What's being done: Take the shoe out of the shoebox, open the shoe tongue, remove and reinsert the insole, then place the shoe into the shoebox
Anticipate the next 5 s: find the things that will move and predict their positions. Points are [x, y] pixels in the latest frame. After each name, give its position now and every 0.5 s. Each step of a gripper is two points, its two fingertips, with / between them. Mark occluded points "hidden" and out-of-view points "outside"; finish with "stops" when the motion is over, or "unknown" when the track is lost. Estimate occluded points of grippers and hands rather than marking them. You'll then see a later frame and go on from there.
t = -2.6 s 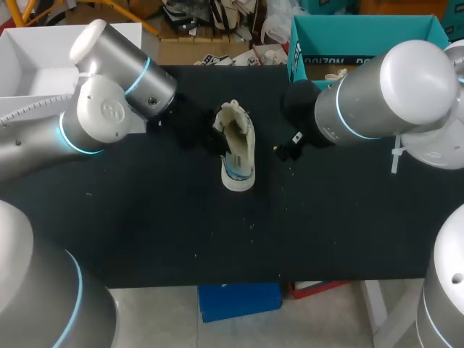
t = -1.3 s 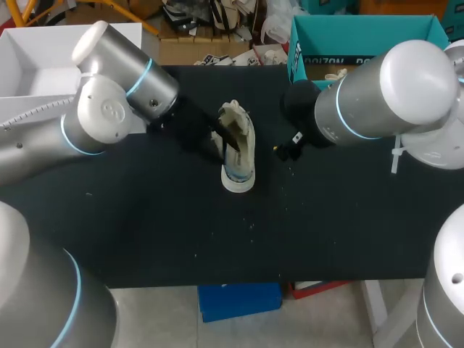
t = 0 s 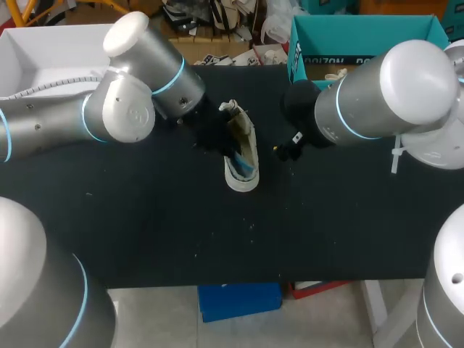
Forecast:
robot's left gripper: [241, 153]/[238, 155] [244, 137]/[222, 155] [235, 158]/[230, 161] [238, 161]/[238, 161] [244, 162]/[240, 164] [243, 150]/[223, 160] [240, 159]/[240, 159] [243, 166]/[243, 166] [251, 153]/[251, 153] [216, 116]/[216, 116] [211, 99]/[211, 99]

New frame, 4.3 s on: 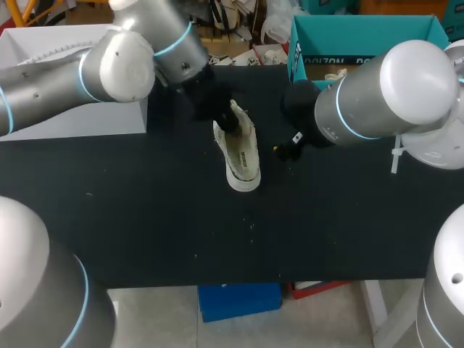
robot's left gripper: [238, 132]/[238, 132] [202, 101]/[202, 101] [229, 108]/[229, 108] [232, 133]/[232, 133] [220, 128]/[220, 128] [214, 118]/[197, 132] [225, 112]/[195, 131] [221, 121]/[199, 132] [230, 132]/[208, 141] [241, 131]/[212, 141] [235, 120]/[204, 136]

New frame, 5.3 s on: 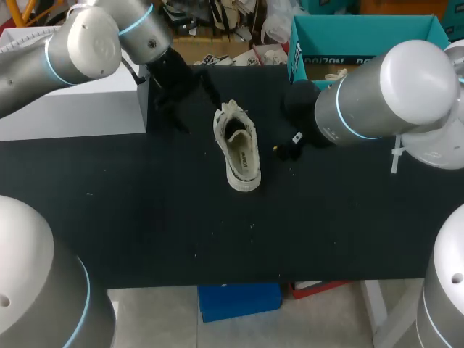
robot's left gripper: [220, 110]/[193, 132] [218, 112]/[192, 136] [218, 112]/[192, 136] [210, 108]/[188, 133] [201, 96]/[186, 121] [174, 95]/[165, 122] [152, 102]/[148, 131] stops
robot's right gripper: [277, 150]/[303, 122] [277, 150]/[303, 122] [277, 150]/[303, 122] [277, 150]/[303, 122] [277, 150]/[303, 122] [277, 150]/[303, 122] [277, 150]/[303, 122] [268, 146]/[282, 109] [266, 146]/[269, 107] [245, 126]/[261, 94] [228, 120]/[251, 98]

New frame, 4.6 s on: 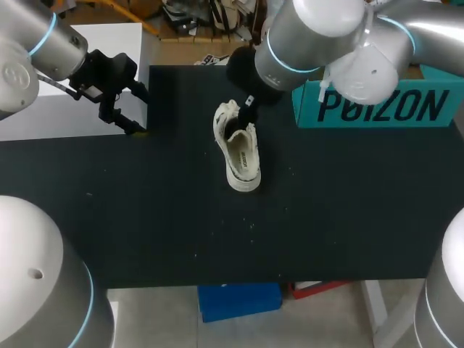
white canvas sneaker: [238, 145] [238, 145] [238, 145] [238, 145] [238, 145] [239, 142] [240, 140] [256, 111] [286, 82] [319, 60] [345, 32]
white insole with blue underside: [240, 149] [240, 149] [240, 149] [240, 149] [240, 149] [241, 147] [241, 144] [260, 116] [291, 86] [323, 62] [350, 33]
robot's right gripper: [238, 124]/[257, 95] [227, 122]/[252, 102] [243, 118]/[261, 110] [246, 125]/[259, 120] [248, 135]/[262, 131] [246, 142]/[255, 138] [245, 127]/[245, 127] [261, 94]/[262, 94] [279, 73]/[279, 72] [311, 51]/[311, 51] [338, 16]/[338, 15]

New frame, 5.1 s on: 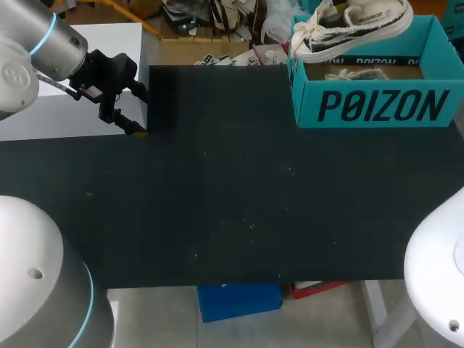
white canvas sneaker: [350, 27] [359, 23] [362, 22] [362, 23] [362, 24] [364, 37] [364, 49] [363, 54] [361, 56] stops
white insole with blue underside: [355, 27] [363, 23] [367, 23] [366, 25] [366, 26] [367, 40] [367, 51] [366, 57] [364, 58] stops
robot's right gripper: [343, 12]/[343, 11] [357, 7]/[357, 6] [352, 5]/[352, 5] outside [360, 8]/[359, 8] [361, 26]/[361, 26] [362, 39]/[362, 38] [361, 45]/[361, 44] stops

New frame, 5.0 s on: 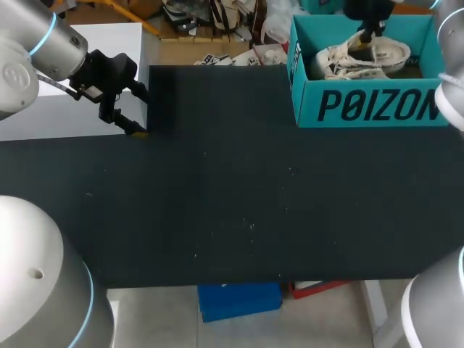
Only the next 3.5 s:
robot's right gripper: [359, 47]/[358, 46] [362, 45]/[362, 44] [360, 47]/[360, 46] [357, 49]/[357, 49] [358, 50]/[357, 48] [366, 48]/[362, 31] [366, 35]/[361, 20] [366, 30]/[360, 17]

